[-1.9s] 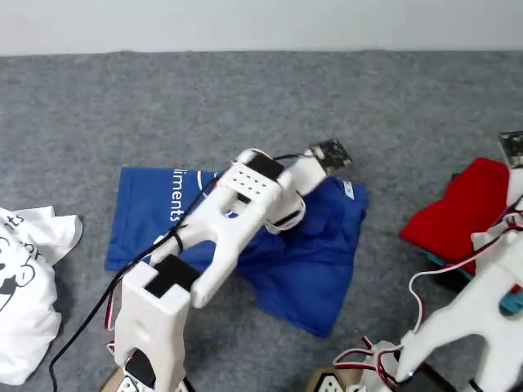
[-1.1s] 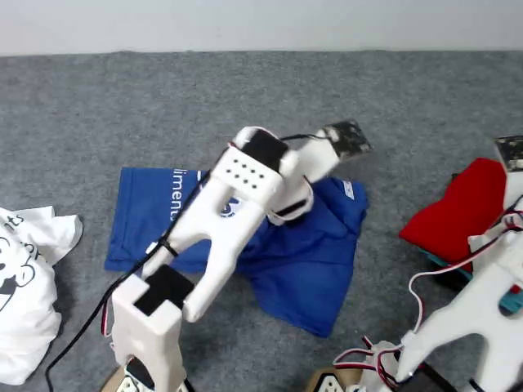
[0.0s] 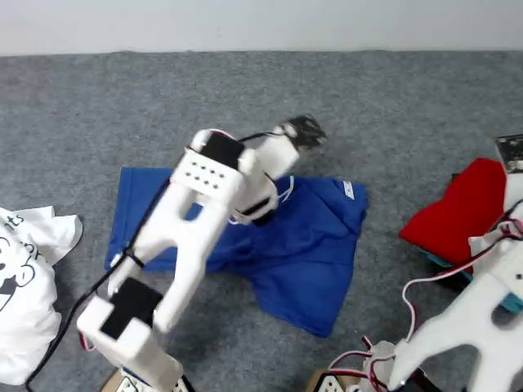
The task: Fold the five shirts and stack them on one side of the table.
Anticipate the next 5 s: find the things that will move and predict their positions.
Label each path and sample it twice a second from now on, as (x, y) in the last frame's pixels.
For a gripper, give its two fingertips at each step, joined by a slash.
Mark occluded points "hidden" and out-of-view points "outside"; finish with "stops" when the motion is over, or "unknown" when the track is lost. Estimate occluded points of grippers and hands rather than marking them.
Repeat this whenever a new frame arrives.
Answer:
blue printed shirt: (248, 236) (248, 236) (248, 236) (248, 236) (248, 236) (247, 233) (245, 230) (241, 226) (238, 221) stops
left gripper: (264, 225)/(257, 220) (306, 229)/(300, 222) (327, 248)/(322, 241) (320, 285)/(316, 264) (307, 326)/(304, 289) (301, 316)/(299, 293) (300, 301)/(298, 292) (296, 275)/(292, 268) (291, 246)/(286, 239) (274, 228)/(268, 222) (289, 224)/(282, 216)
right gripper: (497, 265)/(504, 258) (489, 272)/(497, 265) (489, 272)/(497, 265) (492, 273)/(499, 267) (494, 274)/(502, 268) (501, 279)/(509, 273) (506, 283)/(514, 277) stops

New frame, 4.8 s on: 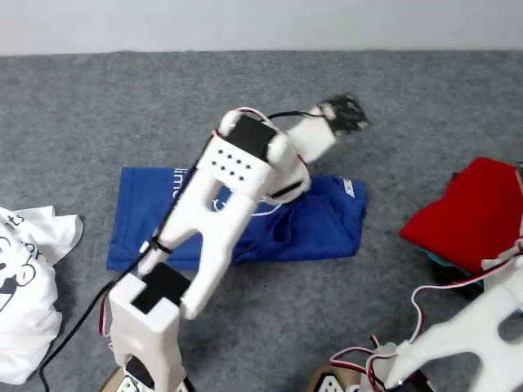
blue printed shirt: (235, 219) (235, 219) (235, 218) (234, 218) (233, 218) (232, 217) (232, 217) (232, 217) (222, 217) (220, 217) (244, 216)
left gripper: (291, 206)/(283, 198) (285, 251)/(281, 243) (271, 241)/(266, 235) (258, 232)/(251, 227) (254, 230)/(248, 224) (254, 229)/(247, 222) (177, 206)/(155, 199) (147, 226)/(108, 218) (124, 225)/(109, 222) (146, 207)/(138, 205) (216, 213)/(208, 209)

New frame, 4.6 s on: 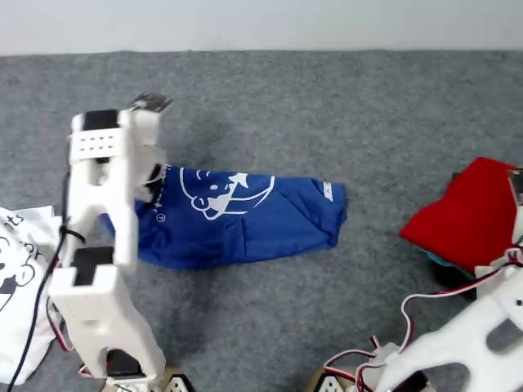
blue printed shirt: (221, 216) (250, 216) (279, 216) (284, 219) (282, 220) (281, 224) (279, 228) stops
left gripper: (153, 203)/(145, 201) (231, 216)/(224, 211) (310, 228)/(303, 222) (321, 232)/(306, 211) (264, 214)/(248, 202) (246, 228)/(232, 220) (242, 251)/(231, 244) (235, 266)/(227, 260) (211, 205)/(201, 198) (145, 190)/(135, 186) (121, 195)/(110, 191)
right gripper: (502, 290)/(509, 283) (501, 291)/(508, 284) (500, 291)/(507, 285) (495, 295)/(503, 288) (494, 296)/(502, 289) (494, 296)/(502, 289) (494, 296)/(502, 289) (494, 296)/(502, 289) (437, 263)/(447, 257) (364, 227)/(379, 220) (343, 216)/(364, 208)

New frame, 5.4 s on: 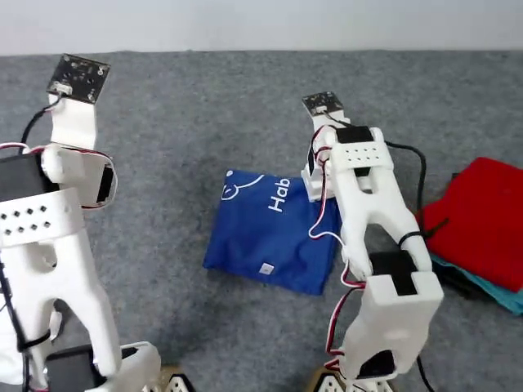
blue printed shirt: (277, 231) (277, 230) (277, 230) (282, 222) (283, 220) (289, 217) (303, 210) (313, 203) (311, 202) stops
right gripper: (327, 207)/(352, 198) (329, 200)/(348, 195) (330, 202)/(340, 199) (339, 191)/(347, 188) (337, 194)/(351, 192) (338, 195)/(354, 192) (349, 184)/(359, 179) (356, 173)/(364, 167) (349, 161)/(368, 163) (324, 172)/(355, 183) (304, 195)/(333, 207)

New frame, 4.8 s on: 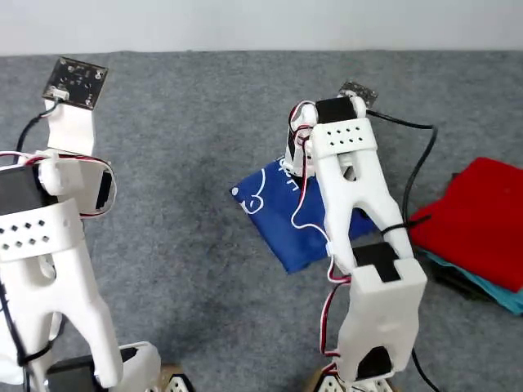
blue printed shirt: (310, 202) (309, 201) (315, 204) (368, 188) (440, 189) (478, 219) (473, 231) (479, 230) (482, 229) (481, 232) (476, 237)
left gripper: (99, 205)/(88, 202) (99, 205)/(88, 202) (89, 221)/(78, 219) (85, 230)/(74, 229) (86, 232)/(76, 230) stops
right gripper: (302, 188)/(340, 204) (306, 206)/(322, 212) (320, 202)/(329, 206) (377, 180)/(385, 184) (451, 185)/(460, 188) (499, 219)/(507, 221) (506, 243)/(514, 245) outside outside outside (513, 270)/(521, 265)

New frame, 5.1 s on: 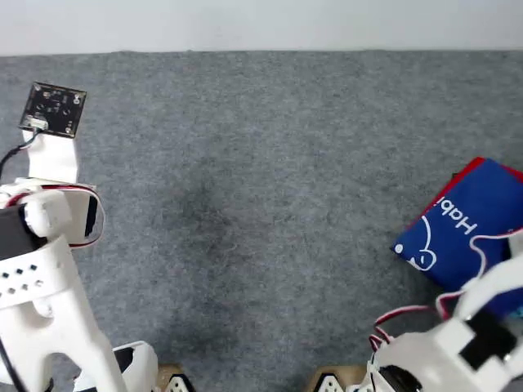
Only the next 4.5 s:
white printed shirt: (20, 286) (20, 286) (19, 286) (16, 277) (70, 262) (139, 248) (208, 234) (220, 231) (217, 230) (215, 230)
left gripper: (88, 234)/(78, 232) (51, 281)/(16, 282) (44, 307)/(20, 308) (37, 293)/(27, 294) (67, 268)/(57, 266) (109, 249)/(97, 244) (151, 230)/(137, 222) (172, 241)/(153, 231) (189, 261)/(163, 248) (205, 280)/(174, 264)
right gripper: (513, 270)/(521, 265) (502, 283)/(510, 276) (498, 286)/(506, 279) (497, 286)/(504, 280) (489, 287)/(497, 280) (479, 287)/(488, 280) (469, 287)/(479, 280) (467, 285)/(476, 279) stops

